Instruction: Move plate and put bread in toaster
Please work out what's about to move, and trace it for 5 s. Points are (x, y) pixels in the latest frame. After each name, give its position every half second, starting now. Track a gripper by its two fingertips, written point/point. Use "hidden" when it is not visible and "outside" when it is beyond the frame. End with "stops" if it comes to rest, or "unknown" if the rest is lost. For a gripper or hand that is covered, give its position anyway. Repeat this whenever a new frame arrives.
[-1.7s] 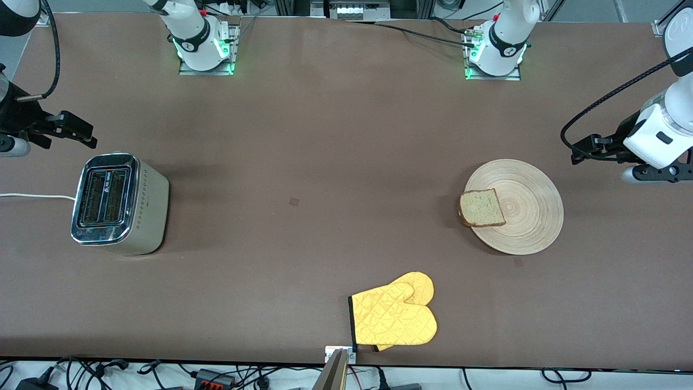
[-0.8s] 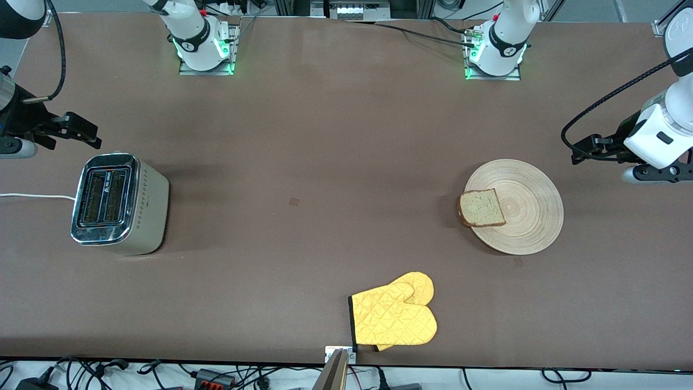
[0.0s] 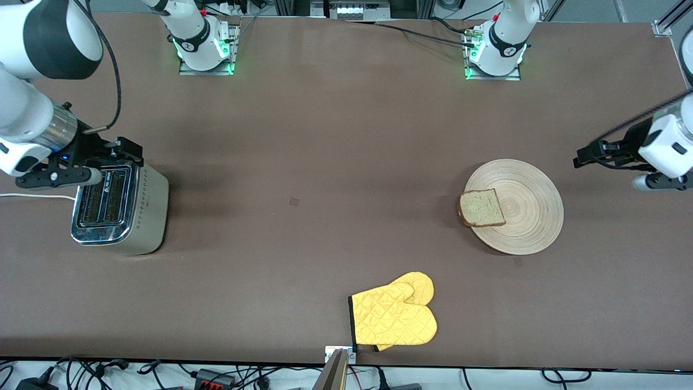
round wooden plate: (513, 206) (513, 206) (513, 206) (513, 206) (513, 206) (509, 208) (491, 209) (433, 205) (369, 195) (329, 190) (312, 188)
slice of bread: (482, 208) (482, 208) (482, 208) (482, 208) (482, 208) (476, 209) (456, 212) (397, 206) (332, 193) (293, 188) (277, 185)
robot's left gripper: (576, 165)/(614, 163) (581, 178)/(606, 180) (570, 183)/(582, 186) (557, 187)/(567, 188) (546, 189)/(556, 191) (539, 190)/(542, 191) (531, 190)/(531, 190) (474, 190)/(474, 190) (401, 179)/(401, 179) (368, 179)/(369, 179) (349, 176)/(351, 177)
robot's right gripper: (102, 168)/(141, 164) (111, 173)/(149, 168) (114, 176)/(152, 170) (115, 176)/(153, 171) (116, 179)/(154, 173) stops

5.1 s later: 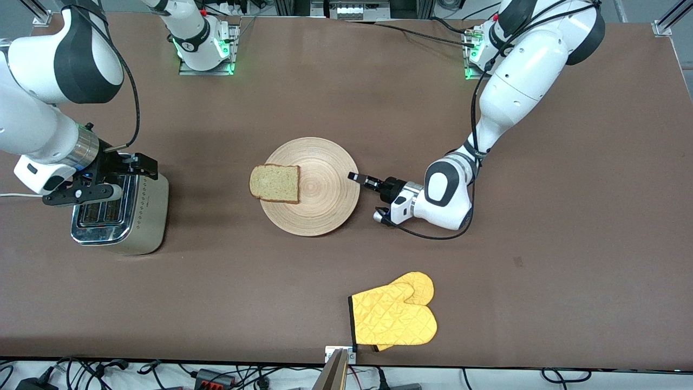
slice of bread: (275, 183) (275, 185) (278, 184) (278, 184) (278, 184) (278, 184) (280, 184) (277, 187) (261, 190) (213, 187) (154, 185)
robot's left gripper: (348, 175)/(350, 176) (345, 175)/(349, 177) (368, 186)/(372, 187) (431, 188)/(435, 191) (490, 186)/(499, 190) (526, 179)/(554, 191) (560, 176)/(601, 189) (544, 170)/(586, 174) (540, 157)/(580, 158) (542, 155)/(582, 156) (551, 161)/(592, 161)
robot's right gripper: (117, 181)/(155, 176) (146, 186)/(180, 181) (187, 186)/(216, 181) (215, 187)/(239, 185) (234, 185)/(255, 186) (246, 182)/(263, 184) (253, 181)/(267, 183) (259, 183)/(261, 183) (246, 189)/(248, 189) (196, 179)/(198, 180) (128, 177)/(131, 178)

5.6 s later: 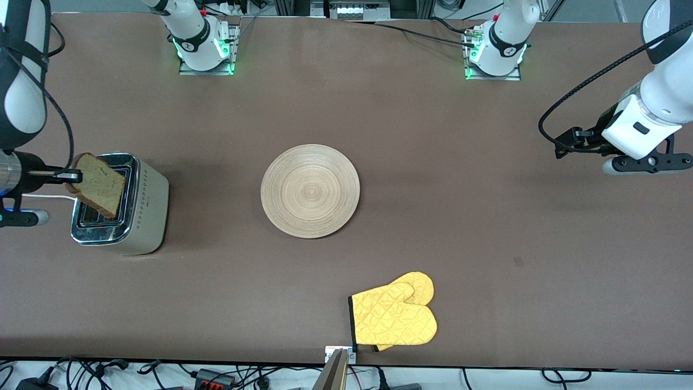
slice of bread: (96, 185) (93, 186) (93, 187) (97, 187) (103, 190) (109, 194) (115, 197) stops
robot's right gripper: (76, 177)/(80, 177) (74, 180)/(77, 180) (73, 180)/(77, 181) (77, 181)/(81, 181) (84, 183)/(88, 183) (84, 188)/(102, 187) (61, 183)/(103, 181) (55, 177)/(98, 176) (48, 183)/(89, 185) (22, 190)/(65, 192) (37, 173)/(79, 175)

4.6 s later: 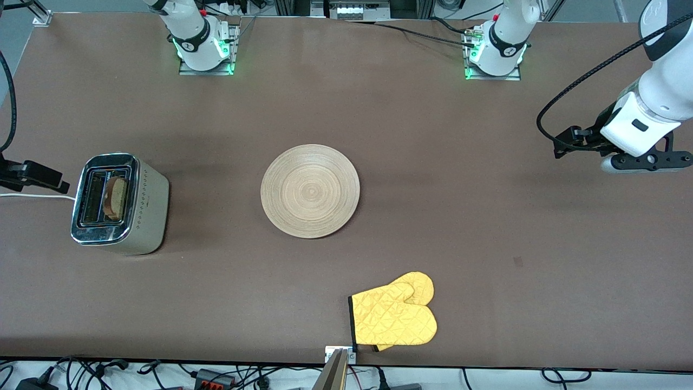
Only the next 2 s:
robot's right gripper: (25, 187)/(67, 190) (42, 170)/(83, 171) (50, 144)/(91, 145) (53, 138)/(93, 139) (49, 142)/(90, 143)

